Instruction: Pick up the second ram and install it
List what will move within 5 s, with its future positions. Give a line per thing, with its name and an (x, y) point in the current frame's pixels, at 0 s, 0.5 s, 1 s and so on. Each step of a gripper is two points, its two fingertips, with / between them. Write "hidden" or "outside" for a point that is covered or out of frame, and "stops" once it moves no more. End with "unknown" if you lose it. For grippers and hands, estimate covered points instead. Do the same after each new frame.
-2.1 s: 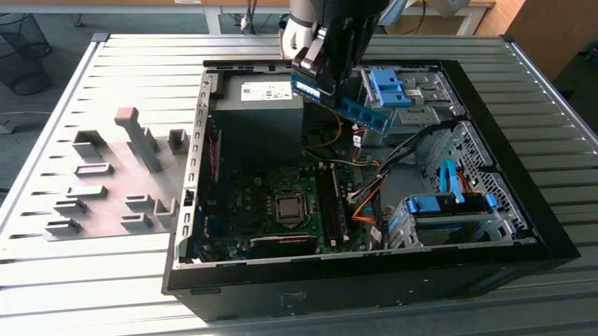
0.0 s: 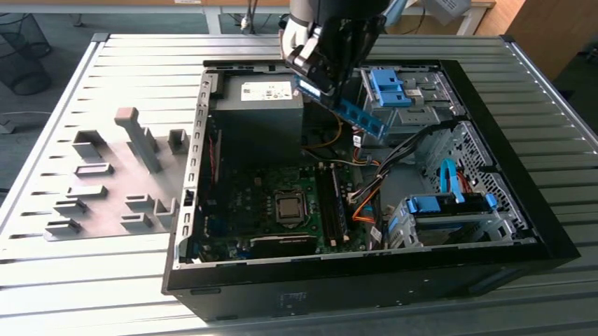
blue RAM stick: (338, 107) (338, 109) (337, 110) (336, 112) (336, 113) (336, 115) (335, 117) (335, 119) (335, 121) (334, 124) (333, 127)

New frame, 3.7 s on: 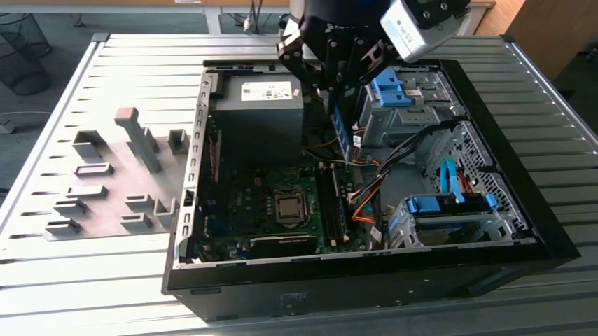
blue RAM stick: (335, 119) (334, 122) (333, 125) (333, 128) (333, 130) (333, 133) (333, 135) (333, 137) stops
gripper: (334, 117)/(330, 118) (334, 119)/(330, 119) (334, 119)/(330, 119) (334, 120)/(330, 120) (333, 124)/(330, 124) (333, 126)/(329, 126) stops

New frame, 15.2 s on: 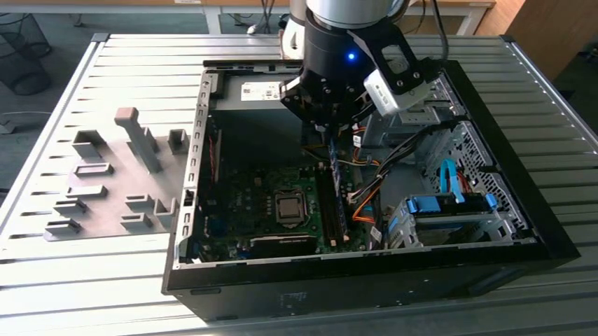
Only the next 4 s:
blue RAM stick: (334, 160) (333, 165) (333, 170) stops

